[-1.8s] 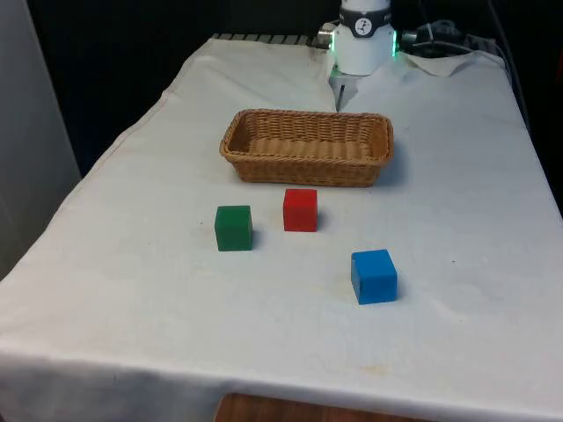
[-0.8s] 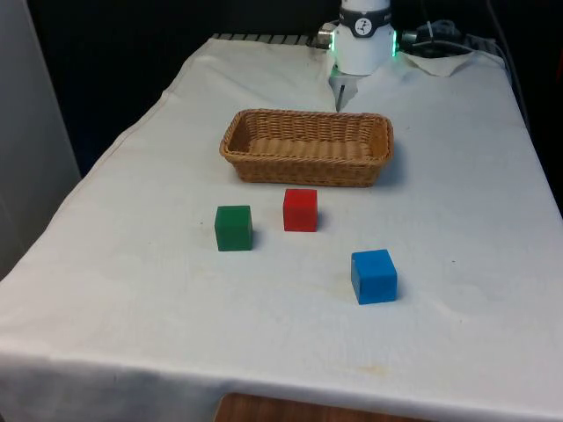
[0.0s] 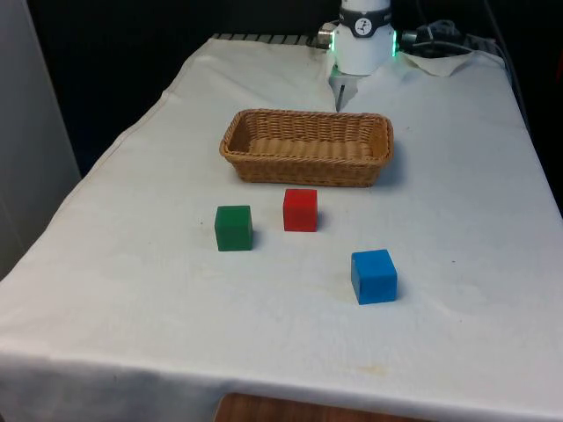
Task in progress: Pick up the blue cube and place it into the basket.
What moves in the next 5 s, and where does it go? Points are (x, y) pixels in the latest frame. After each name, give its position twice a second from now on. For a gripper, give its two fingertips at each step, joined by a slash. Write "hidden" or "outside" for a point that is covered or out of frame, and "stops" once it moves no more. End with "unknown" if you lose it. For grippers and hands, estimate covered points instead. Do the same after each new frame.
black two-finger gripper: outside (358, 23)/(447, 20) (367, 59)/(453, 55) (376, 99)/(459, 93) (384, 144)/(464, 133) (384, 182)/(461, 169) (378, 220)/(451, 205) (374, 243)/(446, 228) (368, 255)/(438, 240) (355, 259)/(424, 246) (342, 266)/(411, 254)

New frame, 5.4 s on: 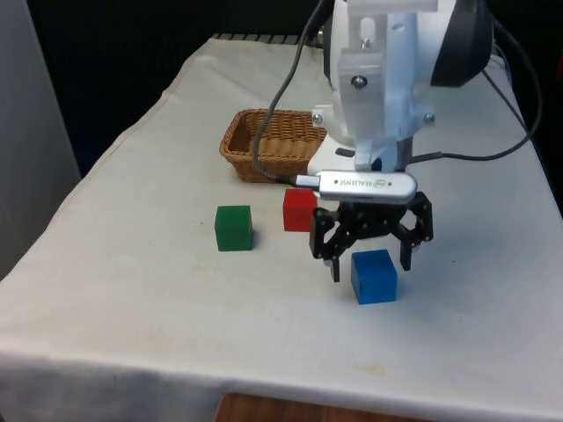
blue cube: (374, 276) (373, 277) (371, 278) (373, 250) (371, 220) (367, 191) (362, 170) (356, 132) (354, 112) (352, 98) (350, 86)
black two-finger gripper: (336, 280)/(406, 269) (346, 291)/(398, 282) (351, 295)/(394, 287) (352, 267)/(396, 260) (349, 237)/(394, 230) (345, 208)/(390, 201) (340, 187)/(385, 180) (335, 148)/(380, 142) (333, 128)/(376, 121) (332, 113)/(374, 107) (331, 101)/(371, 94)

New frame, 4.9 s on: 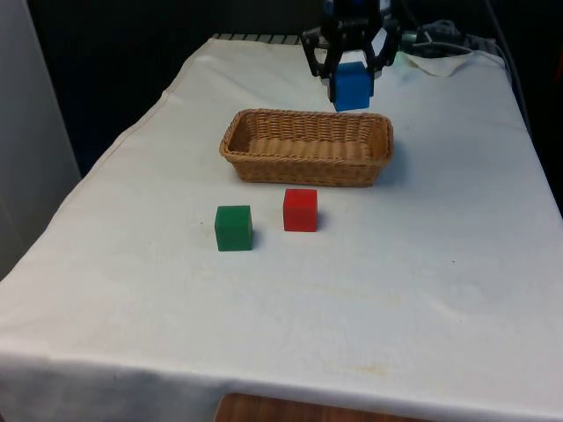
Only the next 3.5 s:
blue cube: (351, 86) (347, 84) (337, 89) (321, 104) (308, 118) (306, 129) (307, 142) (307, 142)
black two-finger gripper: (332, 101)/(372, 95) (329, 98)/(368, 92) (319, 103)/(356, 98) (305, 116)/(339, 112) (292, 129)/(325, 126) (285, 131)/(326, 128) (278, 123)/(332, 118) (276, 112)/(333, 106)

